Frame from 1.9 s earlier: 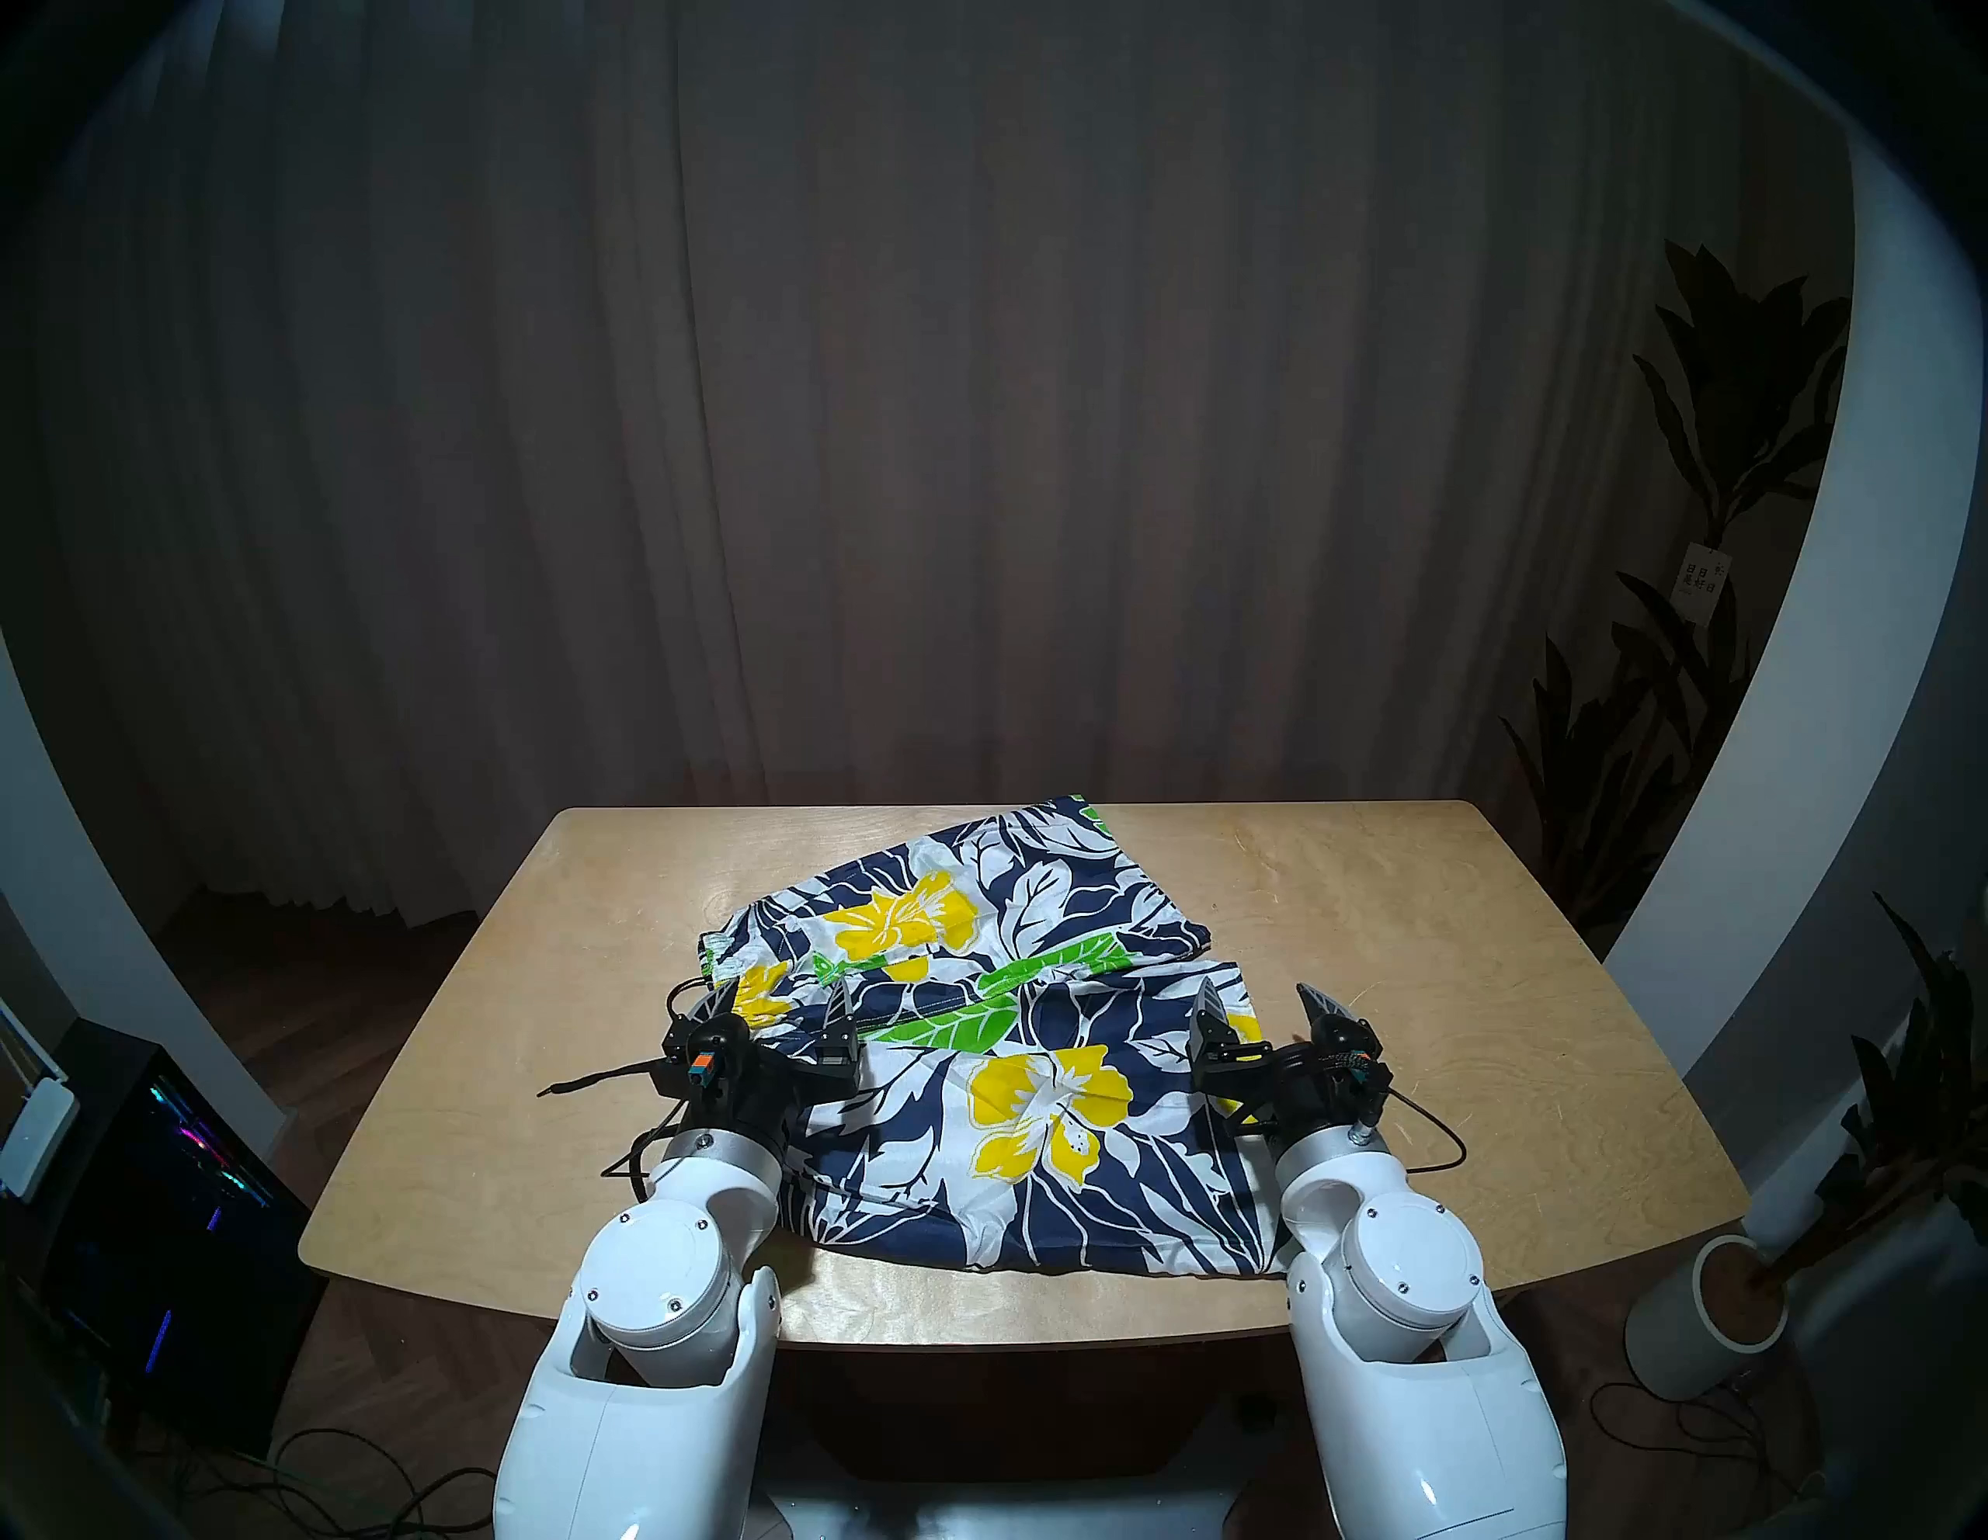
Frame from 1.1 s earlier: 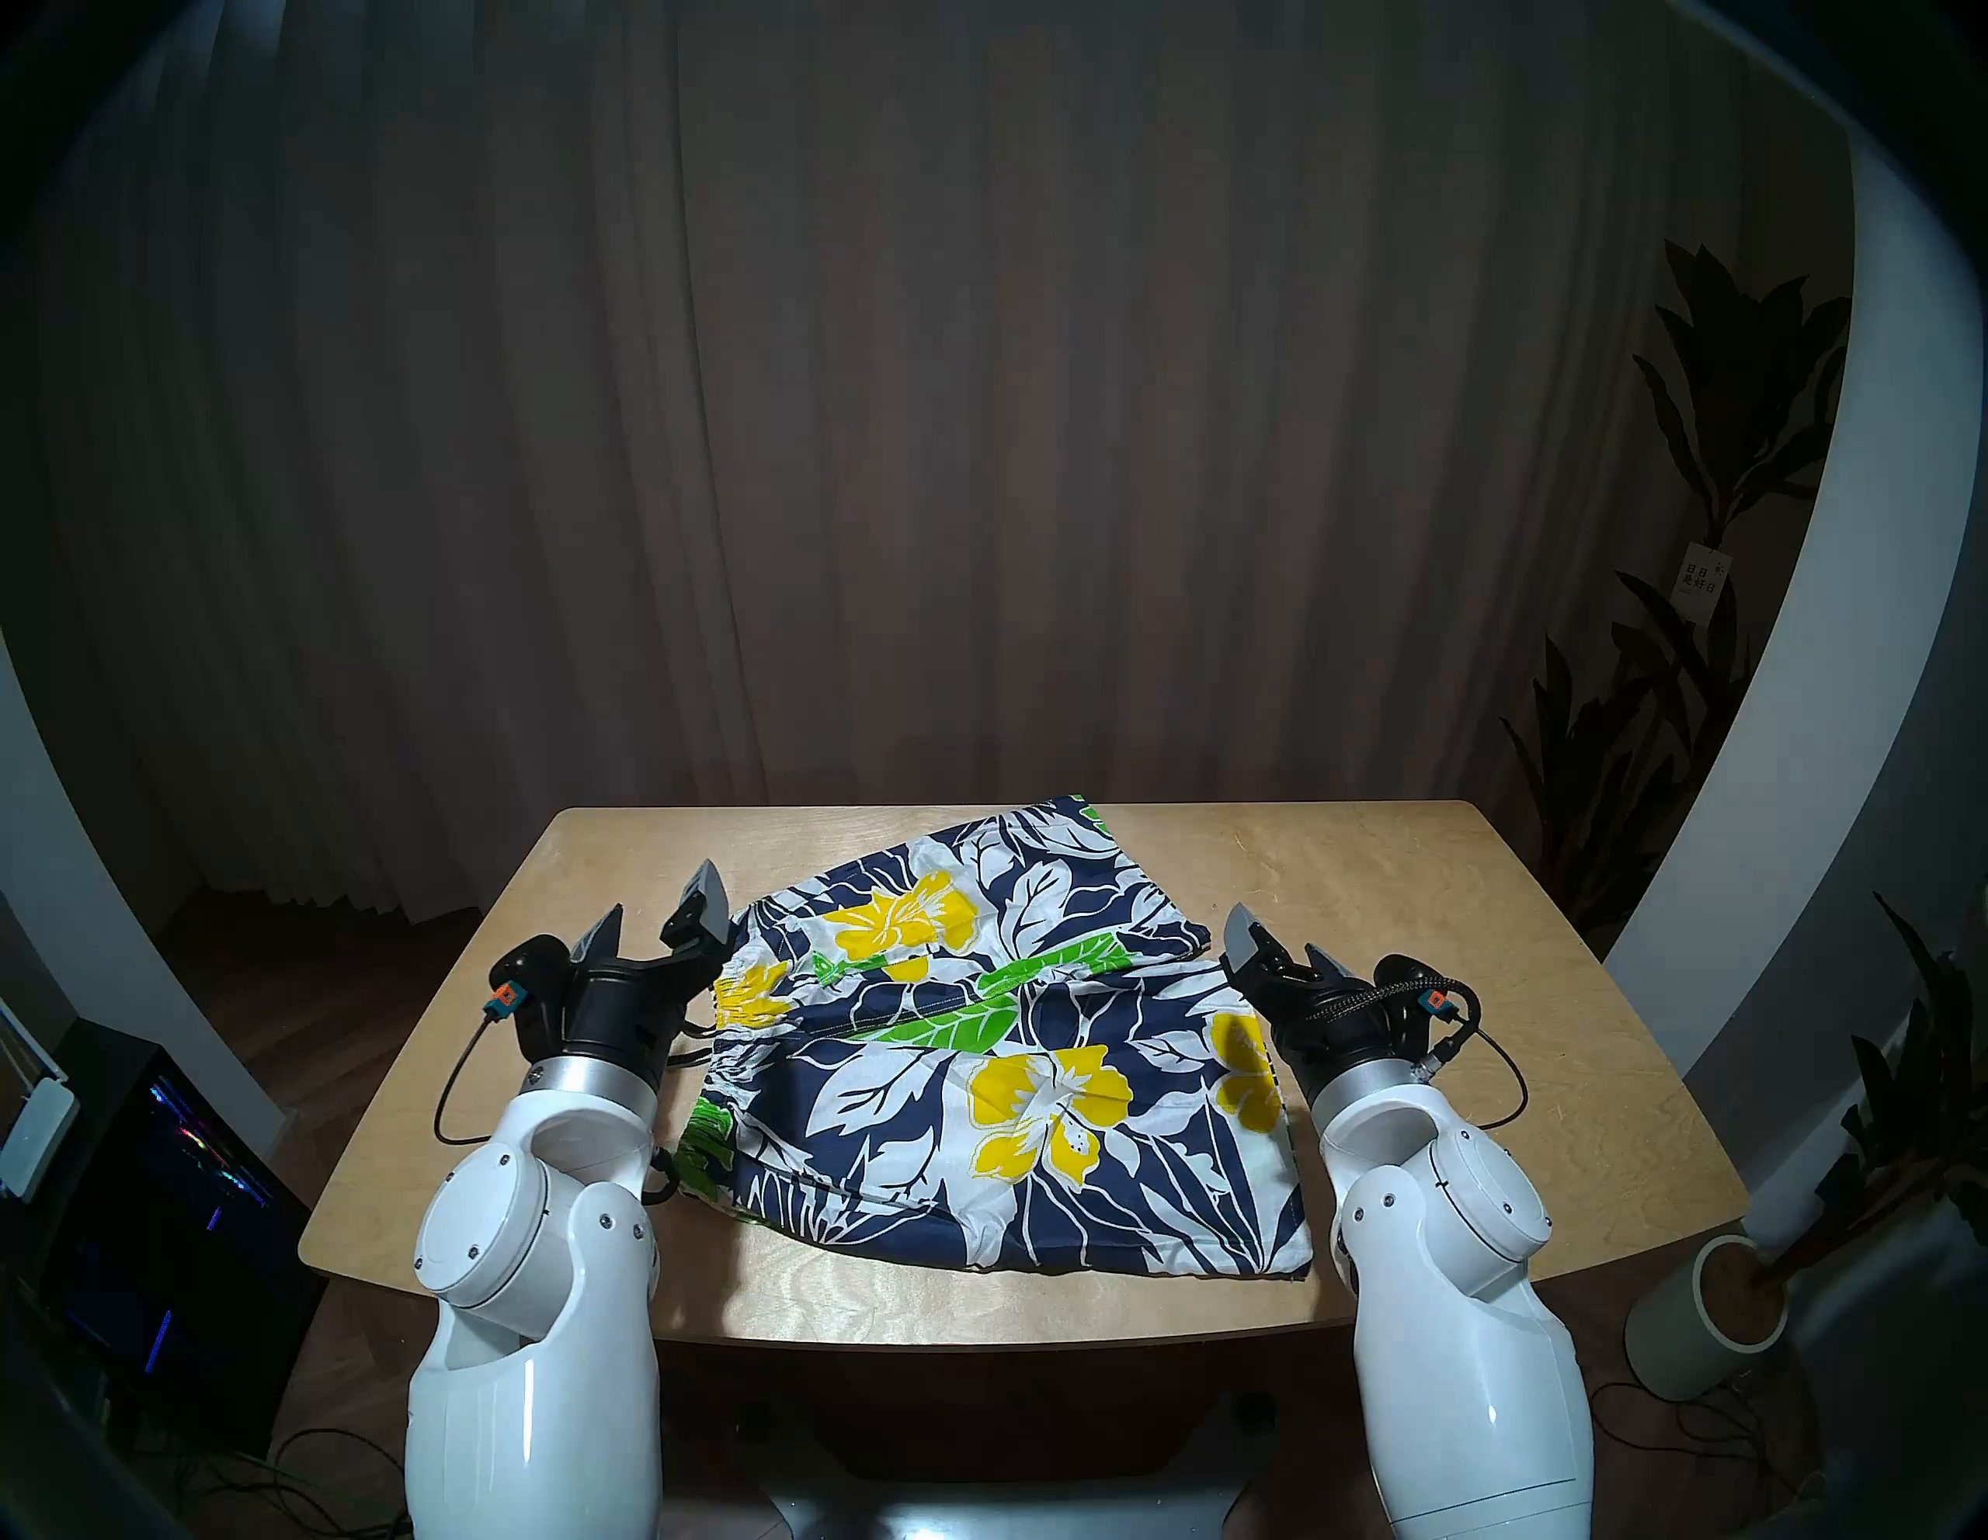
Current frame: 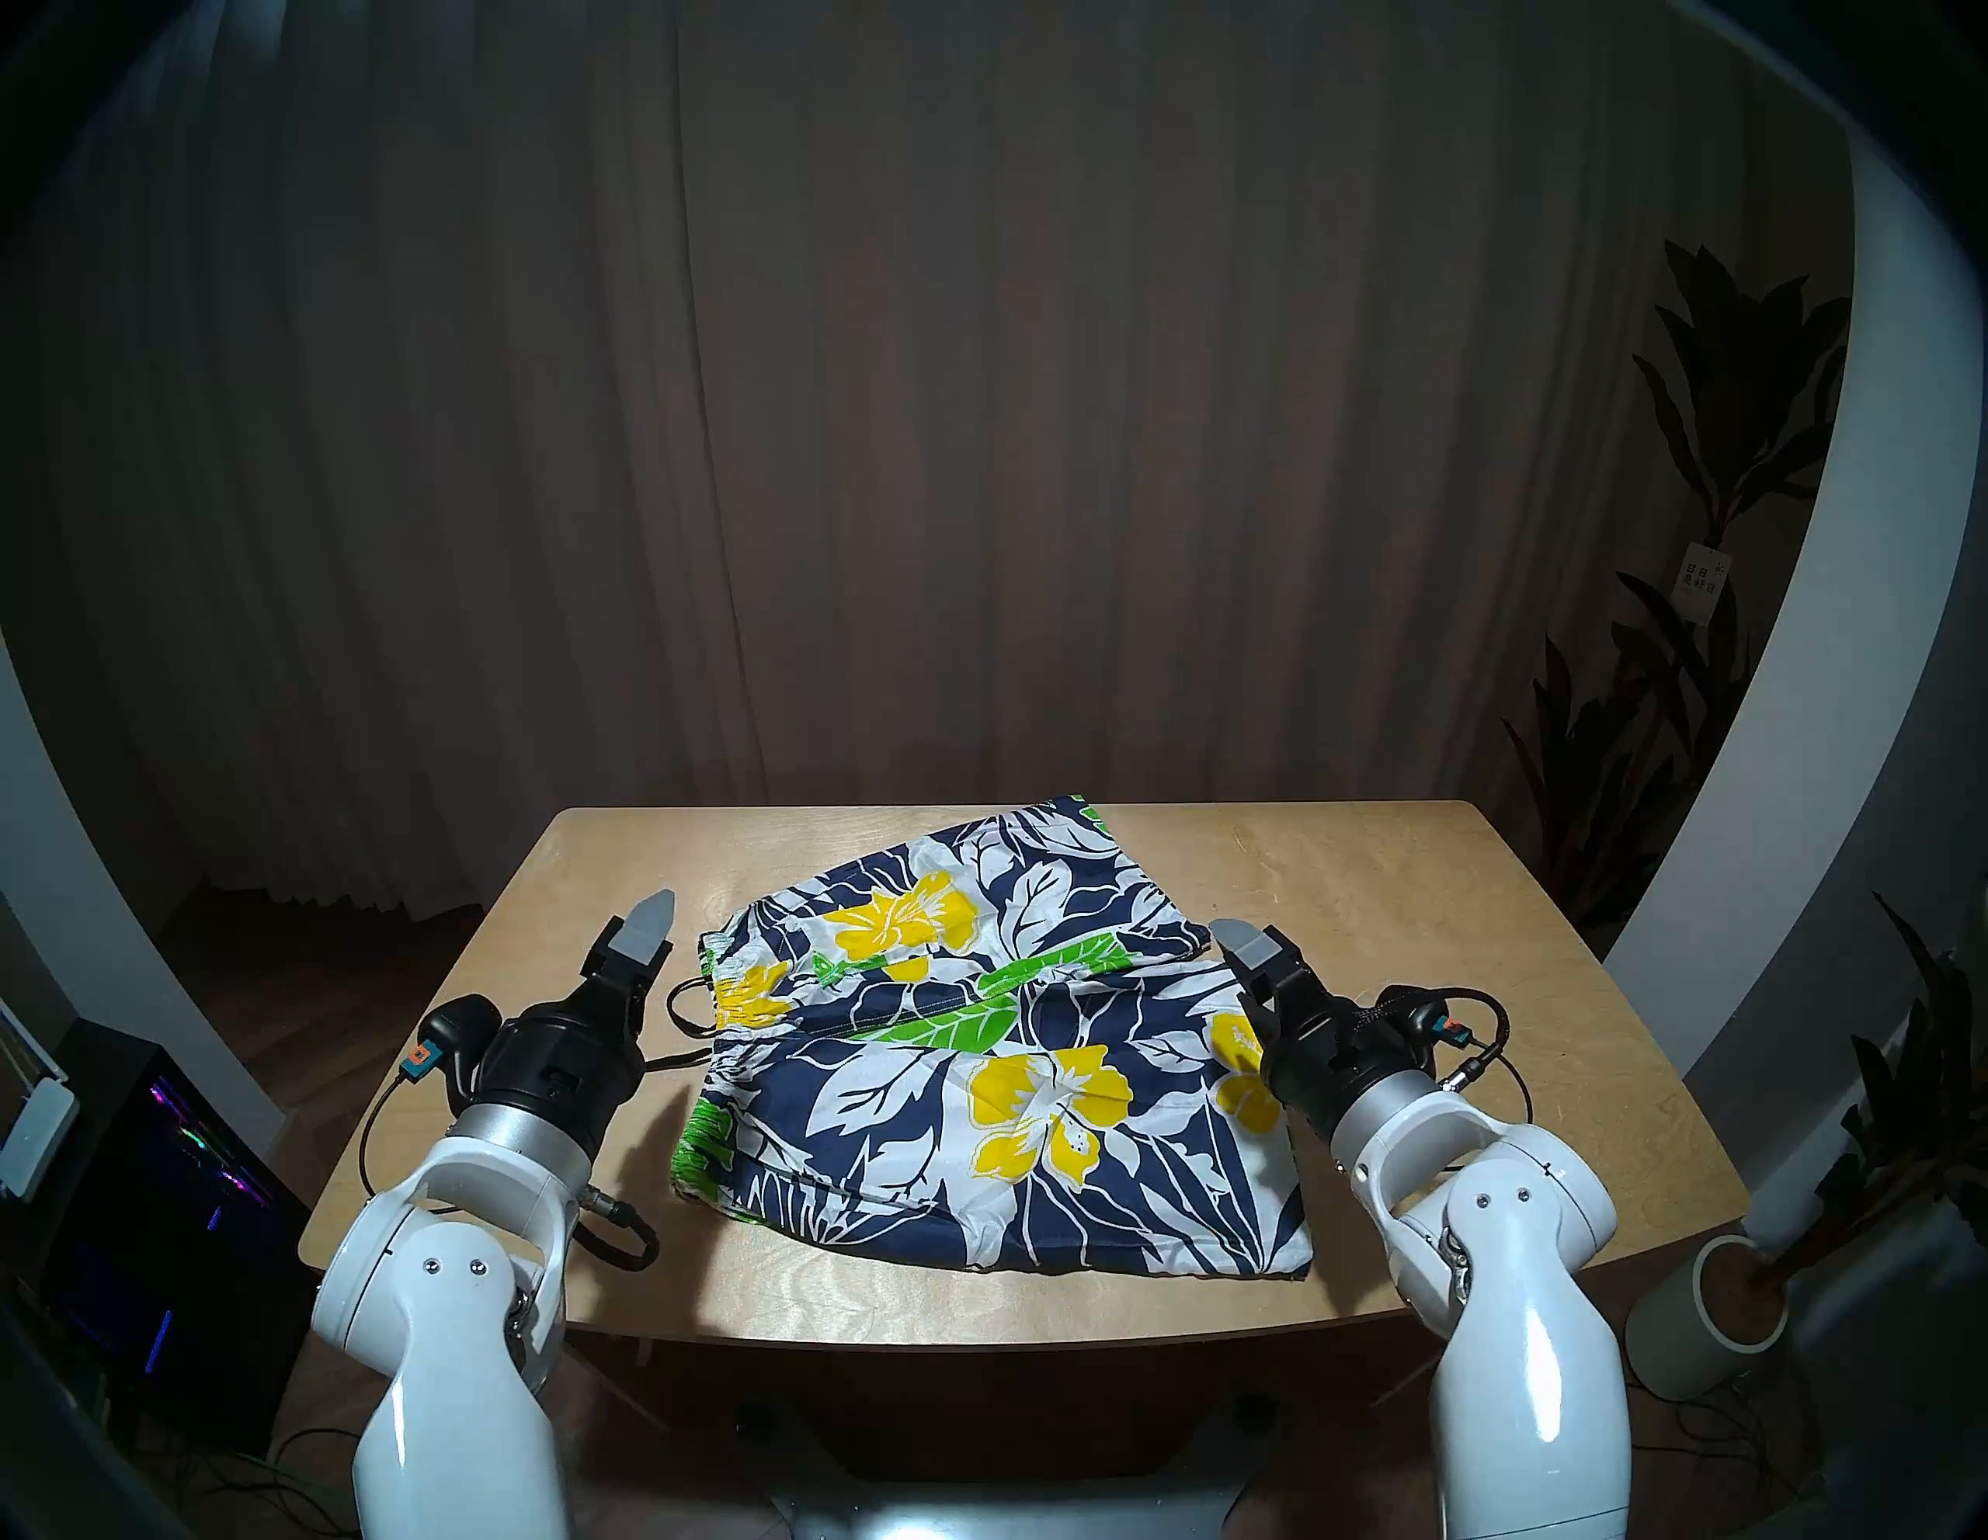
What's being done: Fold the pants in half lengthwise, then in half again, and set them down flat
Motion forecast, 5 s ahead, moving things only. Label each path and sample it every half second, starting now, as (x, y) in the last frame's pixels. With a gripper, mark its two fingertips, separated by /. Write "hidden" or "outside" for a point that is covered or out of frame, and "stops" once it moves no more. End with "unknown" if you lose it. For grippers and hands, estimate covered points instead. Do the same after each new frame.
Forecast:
robot's left gripper: (636, 969)/(670, 902) (657, 987)/(673, 912) (649, 1004)/(663, 924) (623, 1098)/(629, 1009) (671, 1146)/(671, 1049) (687, 1194)/(690, 1091) (703, 1232)/(708, 1127) (714, 1237)/(719, 1136) (719, 1226)/(725, 1128) (718, 1236)/(724, 1137) (739, 1219)/(746, 1124)
robot's right gripper: (1236, 993)/(1211, 926) (1247, 999)/(1242, 919) (1238, 1005)/(1249, 914) (1228, 1064)/(1266, 963) (1249, 1097)/(1278, 990) (1223, 1146)/(1245, 1045) (1206, 1161)/(1230, 1059) (1209, 1191)/(1231, 1093) (1201, 1210)/(1228, 1115) (1248, 1253)/(1274, 1149) (1246, 1269)/(1271, 1165)

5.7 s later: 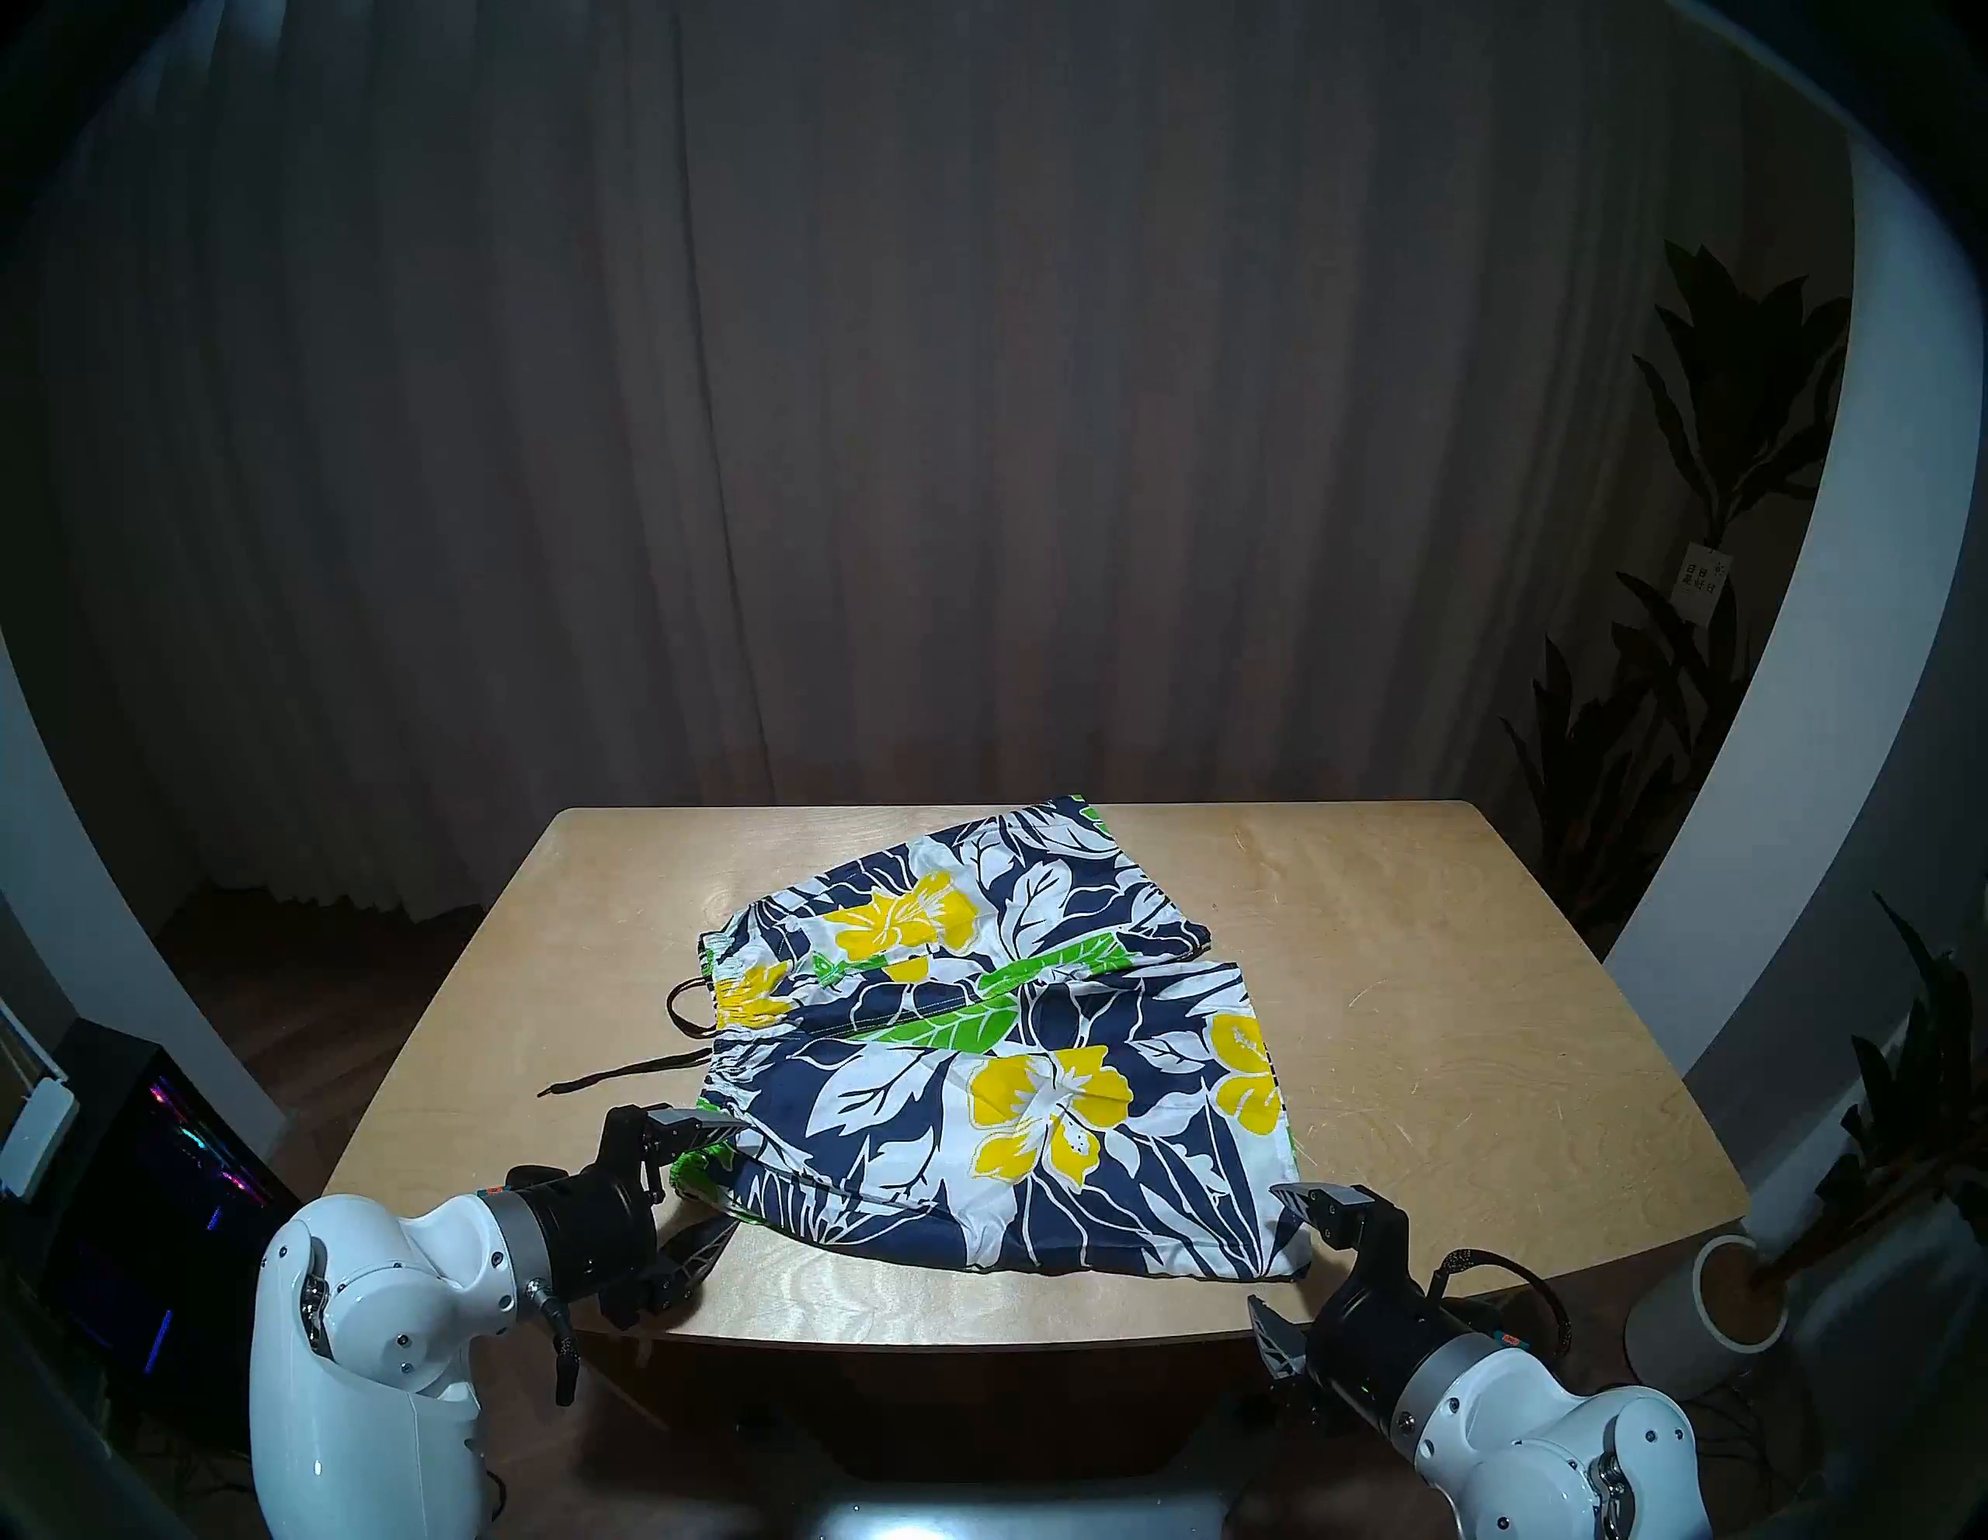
floral print shorts: (991, 1059) (991, 1058) (991, 1056) (991, 1054) (991, 1051) (989, 1040) (982, 1010) (975, 983) (971, 966) (967, 953) (965, 940)
robot's left gripper: (740, 1225)/(748, 1133) (735, 1232)/(749, 1142) (743, 1217)/(762, 1129) (747, 1201)/(769, 1115) (740, 1217)/(762, 1136) (745, 1180)/(749, 1164) (735, 1125)/(735, 1122) (744, 1036)/(745, 1033) (749, 993)/(749, 990) (725, 941)/(725, 938) (737, 899)/(737, 896)
robot's right gripper: (1250, 1297)/(1269, 1191) (1237, 1283)/(1258, 1179) (1225, 1249)/(1248, 1150) (1225, 1246)/(1244, 1155) (1221, 1239)/(1239, 1152) (1237, 1186)/(1244, 1154) (1239, 1114)/(1240, 1111) (1244, 1023)/(1245, 1020) (1230, 968)/(1231, 965) (1193, 917)/(1194, 914) (1186, 863)/(1187, 860)

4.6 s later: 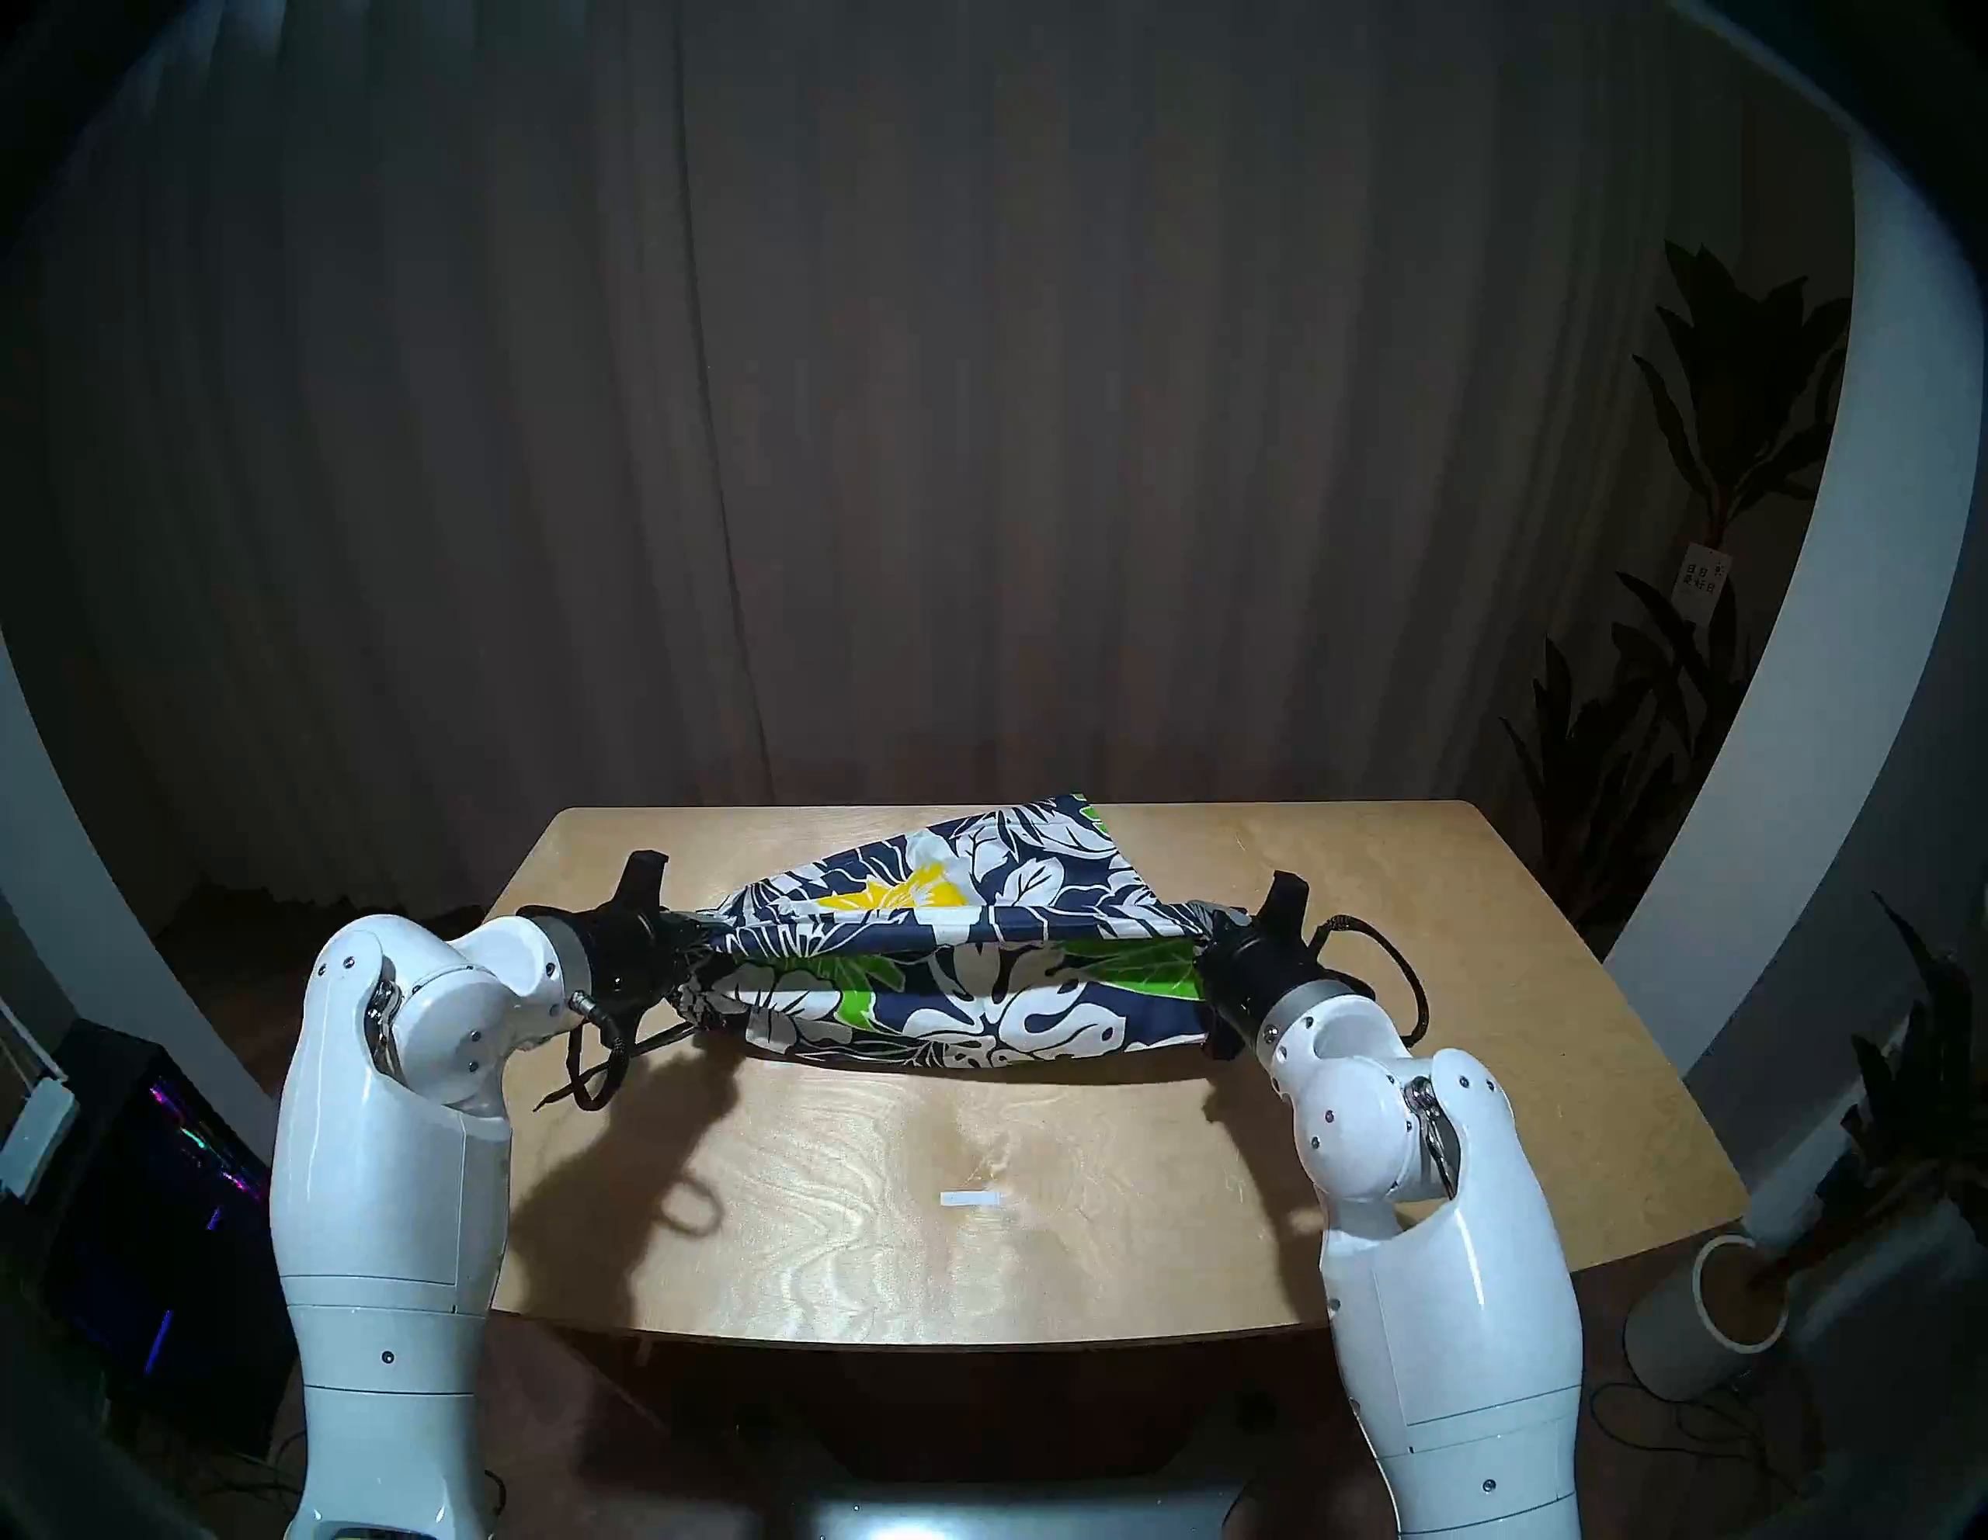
floral print shorts: (966, 950) (964, 938) (957, 929) (947, 918) (937, 906) stops
robot's left gripper: (726, 933)/(726, 930) (738, 895)/(739, 893) (732, 884)/(733, 881) (734, 862)/(735, 859) (716, 850)/(716, 847) (704, 869)/(705, 867) (714, 873)/(714, 870) (723, 874)/(723, 871) (724, 869)/(725, 865) (717, 887)/(723, 855) (704, 898)/(718, 823)
robot's right gripper: (1189, 907)/(1190, 904) (1182, 856)/(1183, 853) (1150, 825)/(1150, 822) (1122, 798)/(1122, 795) (1107, 769)/(1108, 766) (1081, 770)/(1082, 767) (1077, 770)/(1078, 767) (1065, 774)/(1066, 772) (1067, 785)/(1067, 783) (1077, 788)/(1078, 785) (1080, 783)/(1085, 759)

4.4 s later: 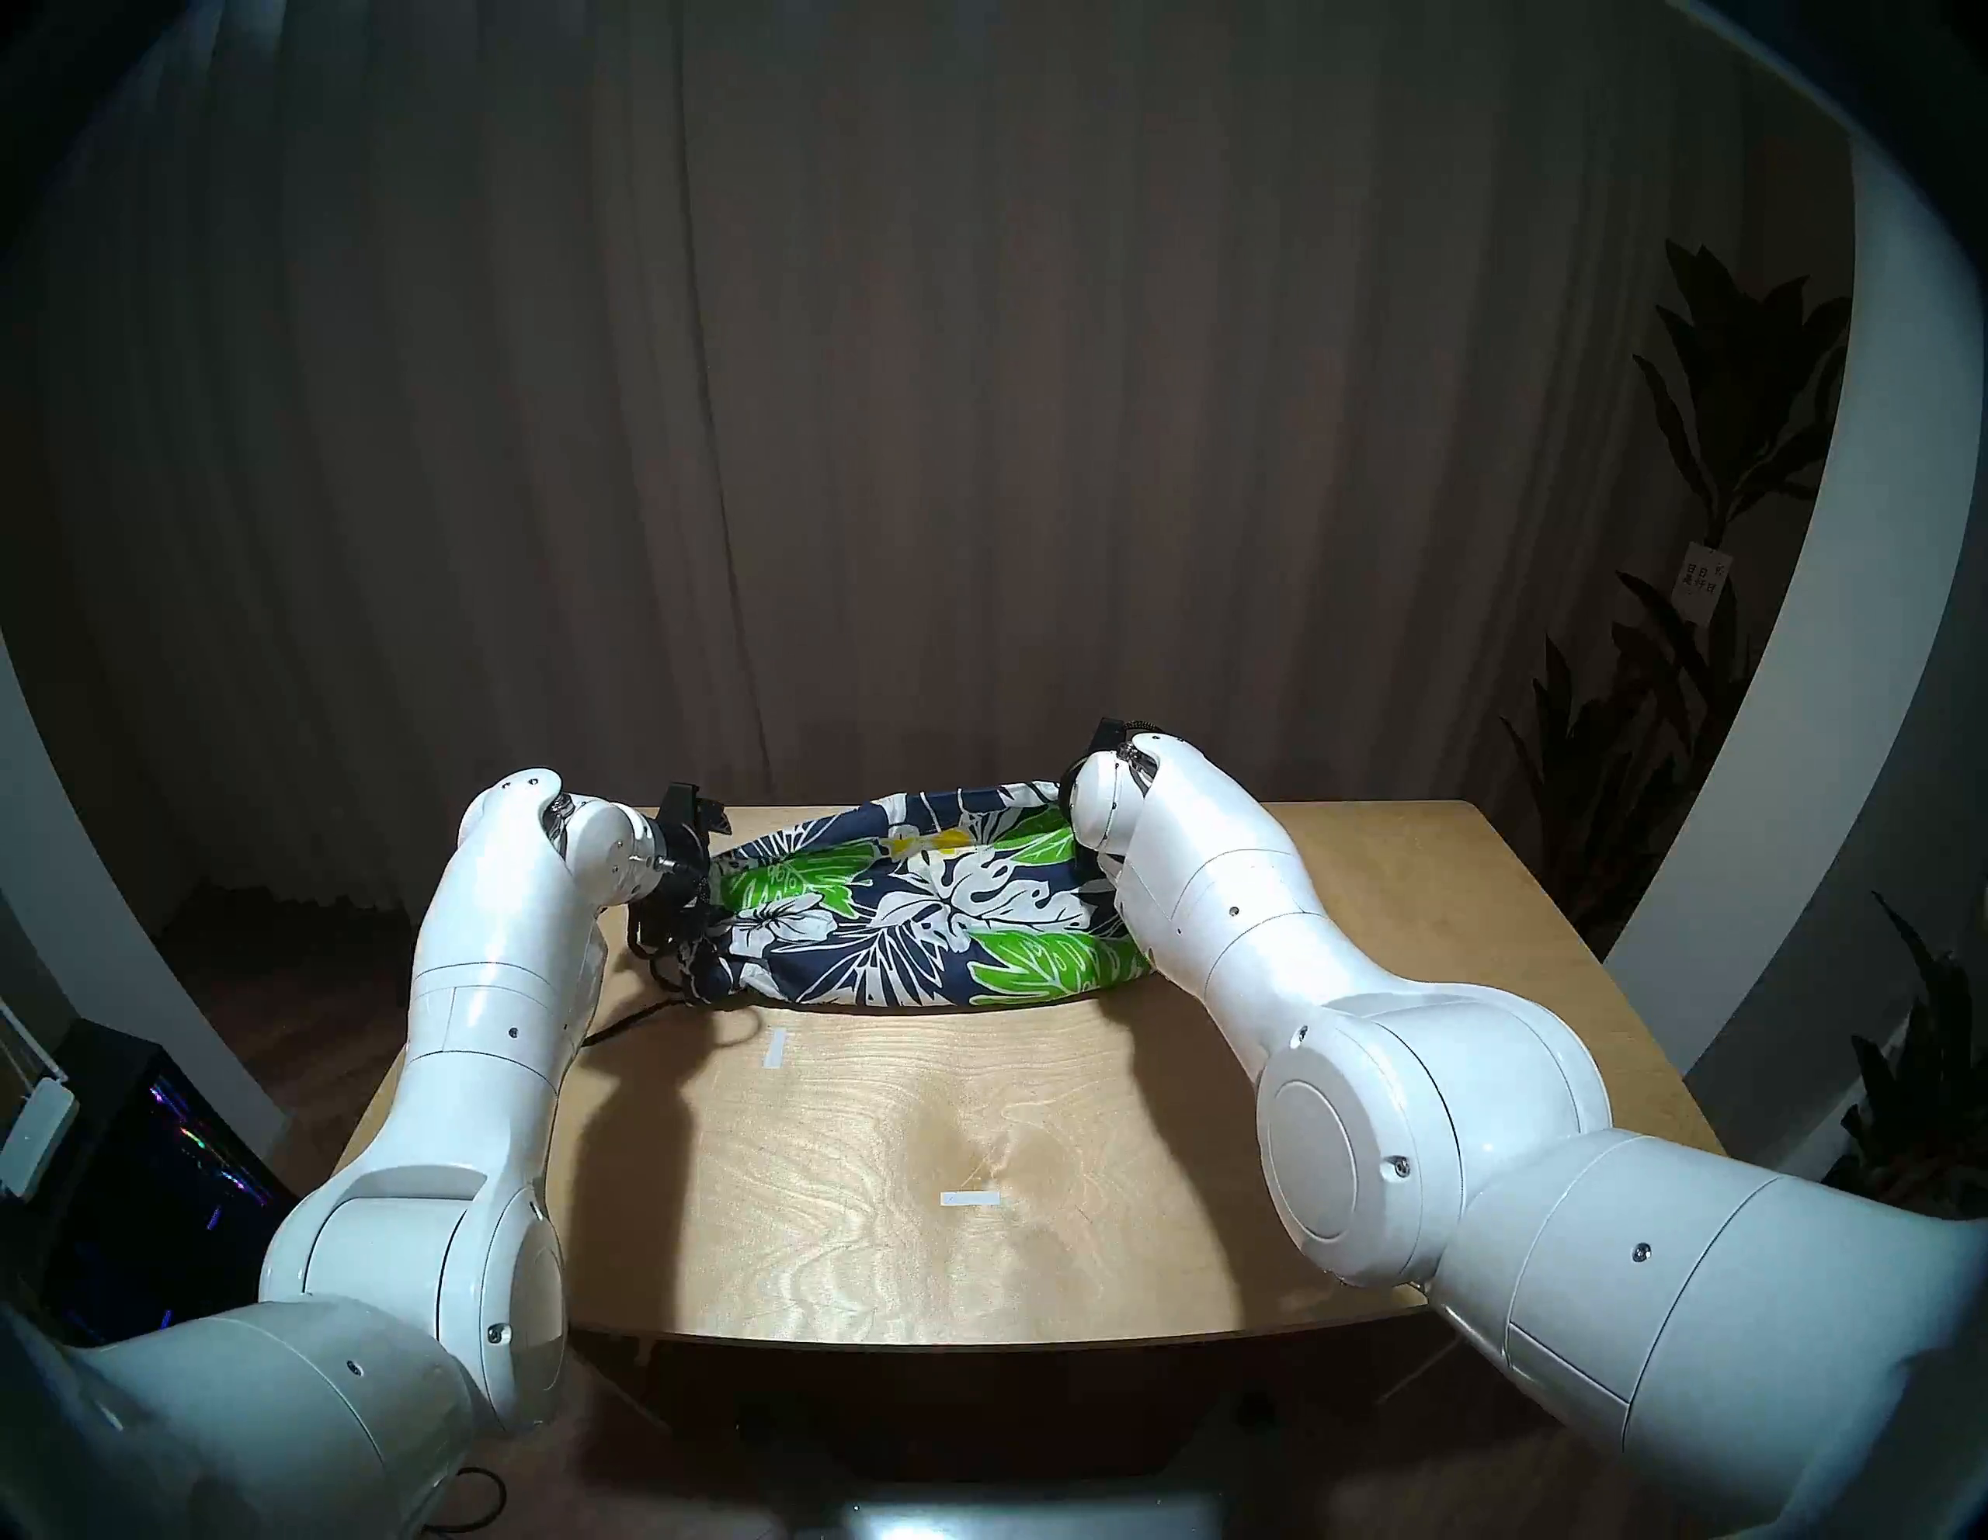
robot's left gripper: (719, 881)/(723, 862) (707, 903)/(720, 829) (698, 872)/(711, 798) (696, 850)/(710, 775) (700, 850)/(718, 776) (709, 883)/(734, 811) (697, 877)/(726, 805) (683, 870)/(716, 796) (666, 906)/(699, 829) (661, 925)/(693, 846) (658, 942)/(689, 861)
robot's right gripper: (1076, 788)/(1076, 786) (1080, 784)/(1083, 770) (1077, 789)/(1094, 720) (1075, 757)/(1091, 691) (1070, 752)/(1086, 683) (1063, 759)/(1081, 690) (1064, 765)/(1083, 696) (1070, 770)/(1090, 701) (1069, 743)/(1094, 676) (1081, 756)/(1107, 689) (1101, 767)/(1123, 700)

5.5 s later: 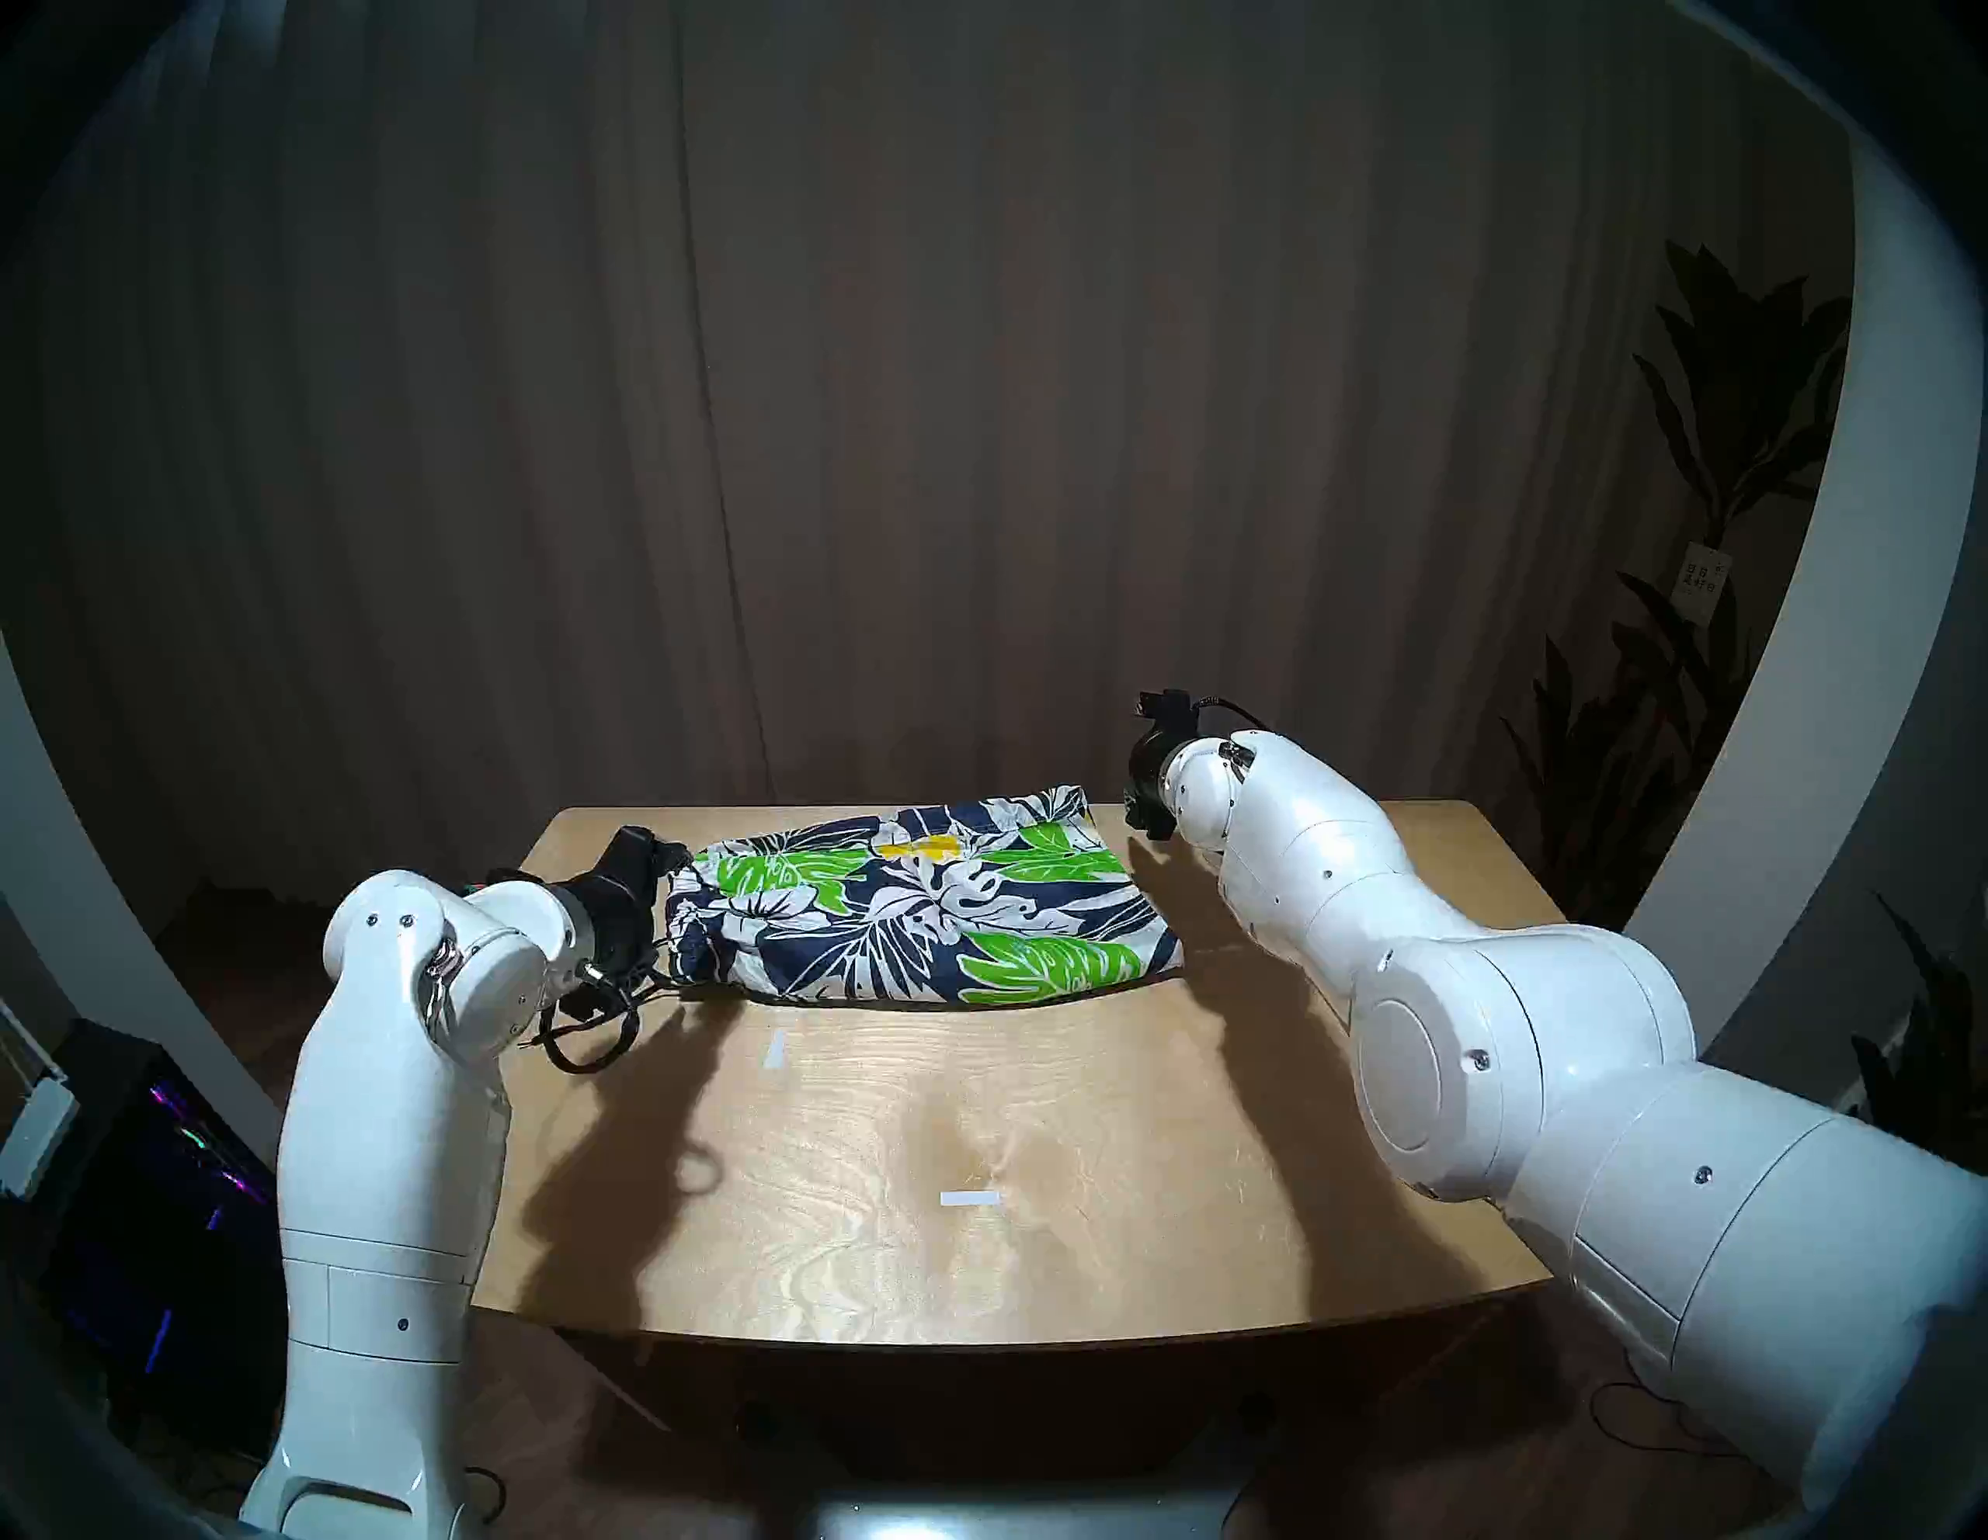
robot's left gripper: (658, 948)/(689, 866) (665, 947)/(692, 864) (688, 993)/(714, 909) (701, 1021)/(722, 935) (712, 1022)/(726, 936) (710, 1037)/(719, 952) (708, 1013)/(713, 932) (714, 990)/(717, 912) (708, 964)/(714, 891) (697, 940)/(706, 879) (690, 891)/(691, 889)
robot's right gripper: (1124, 780)/(1134, 711) (1161, 781)/(1158, 712) (1185, 768)/(1171, 702) (1195, 740)/(1174, 679) (1189, 740)/(1162, 685) (1174, 734)/(1143, 685) (1195, 737)/(1161, 695) (1217, 733)/(1182, 699) (1231, 734)/(1196, 708) (1259, 735)/(1228, 710) (1314, 752)/(1283, 721)

